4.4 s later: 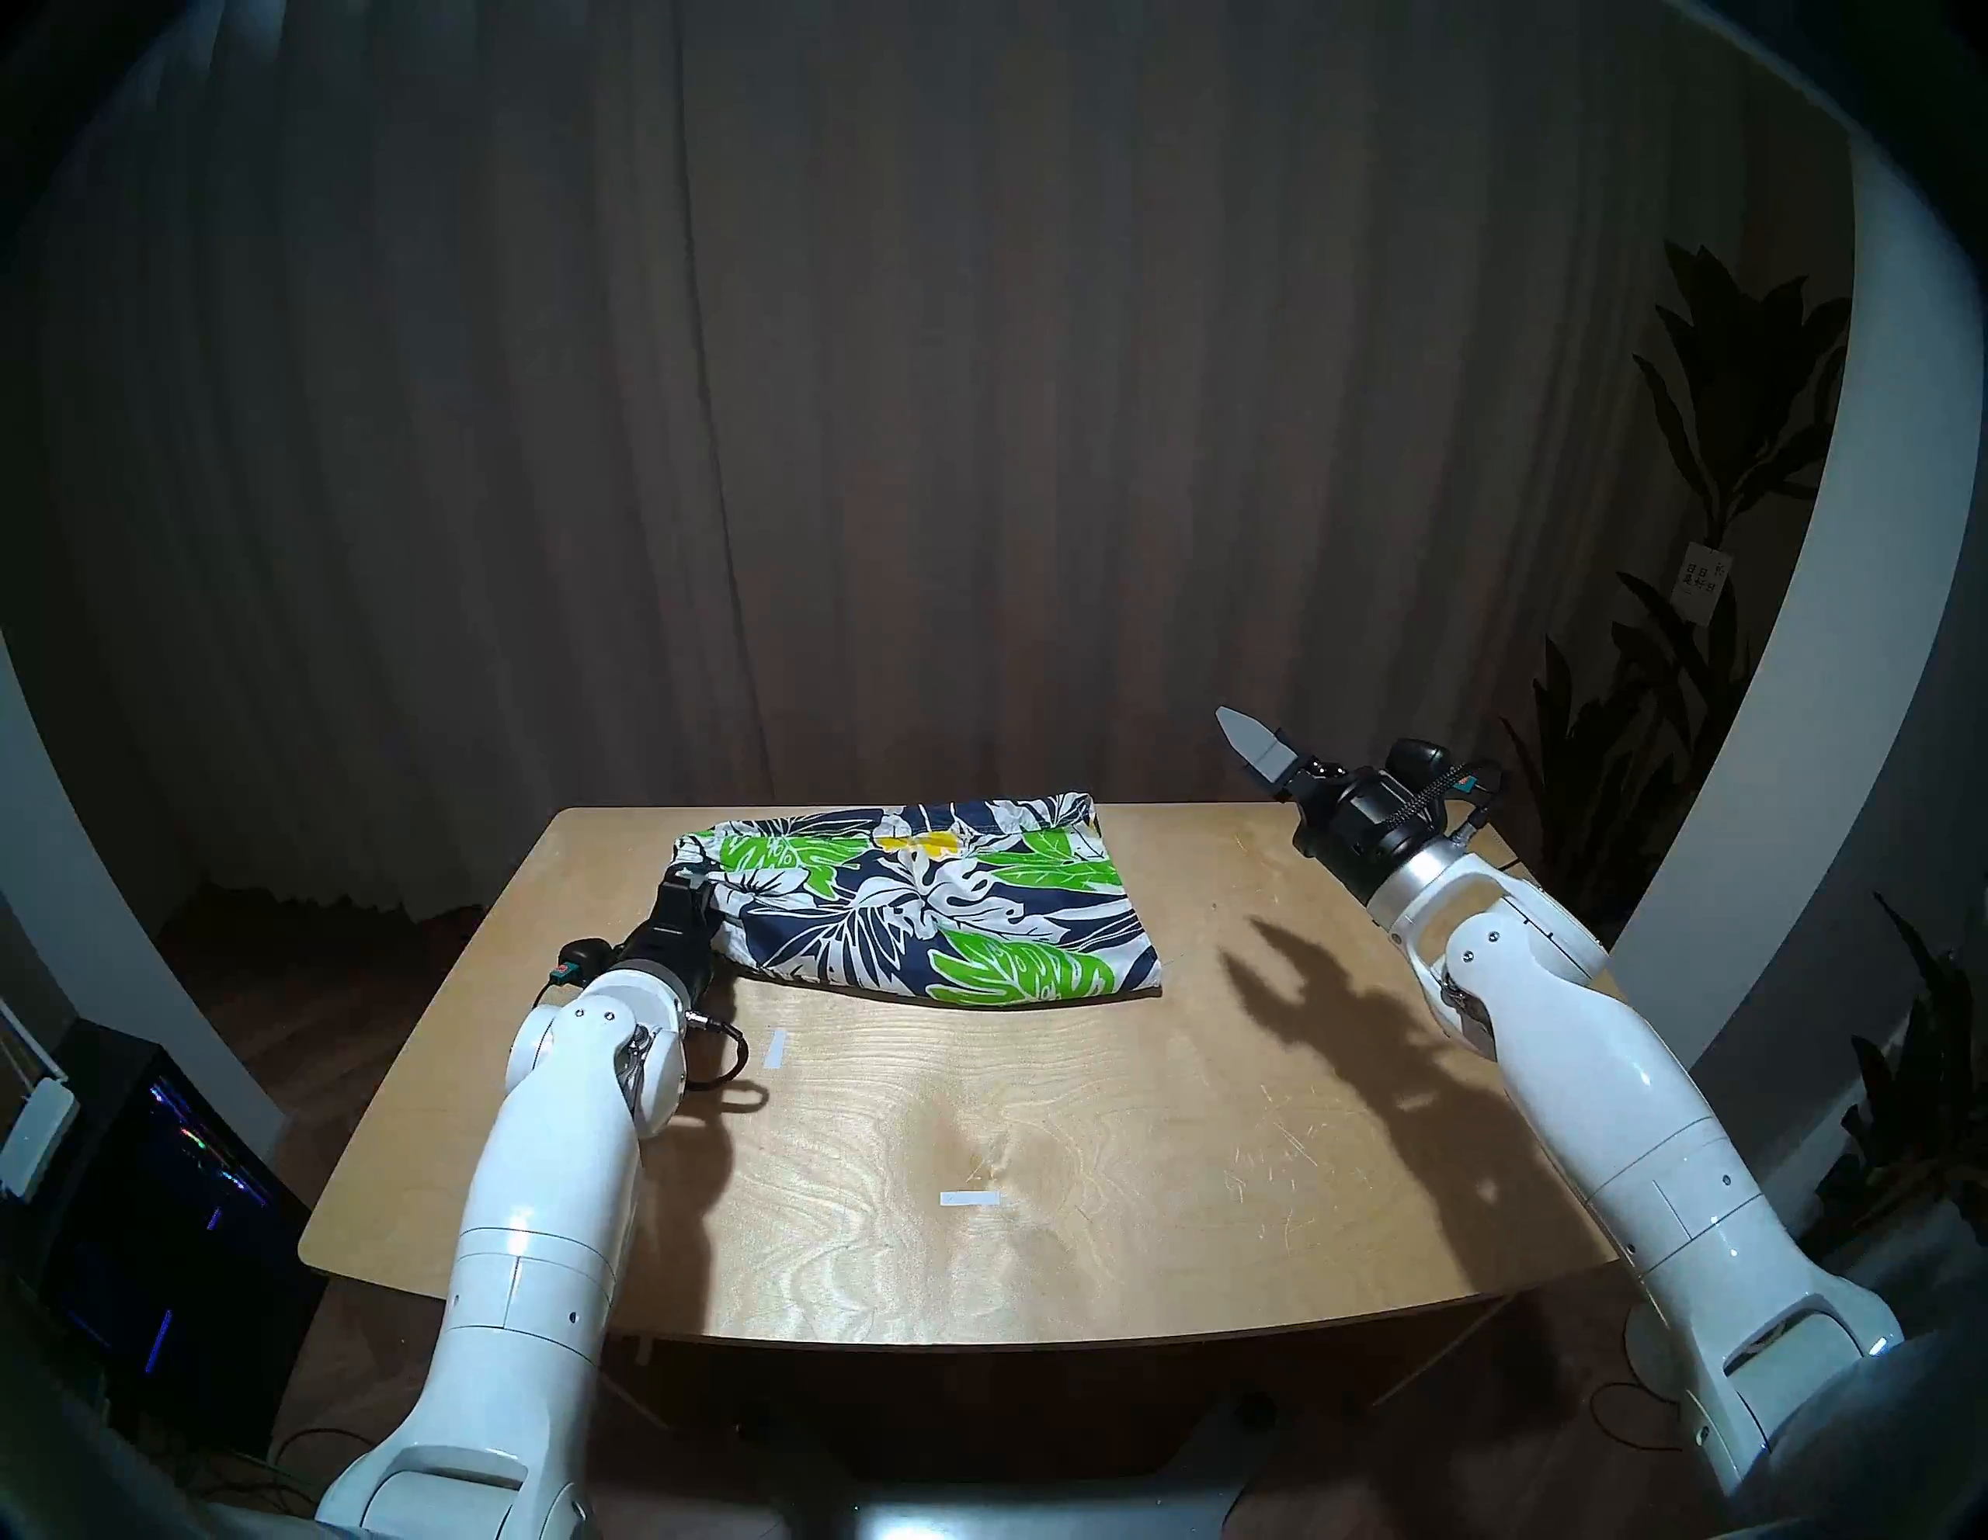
floral print shorts: (926, 900) (927, 900) (929, 900) (931, 895) (948, 891) (988, 889) (1016, 891) (1023, 907) stops
robot's left gripper: (698, 945)/(706, 877) (691, 893)/(692, 890) (705, 875)/(706, 873) (711, 856)/(713, 854) (780, 786)/(782, 785) (926, 797)/(929, 796) (1020, 836)/(1023, 836) (1069, 873)/(1071, 873) (1085, 896)/(1121, 895) (1074, 815)/(1160, 802) (915, 714)/(1000, 687)
robot's right gripper: (1251, 735)/(1220, 710) (1299, 748)/(1268, 719) (1366, 794)/(1329, 750) (1388, 808)/(1346, 762) (1435, 803)/(1394, 756) (1461, 823)/(1425, 775) (1500, 827)/(1469, 777) (1535, 831)/(1507, 781) (1562, 832)/(1537, 782) (1560, 831)/(1535, 781) (1477, 820)/(1445, 774)

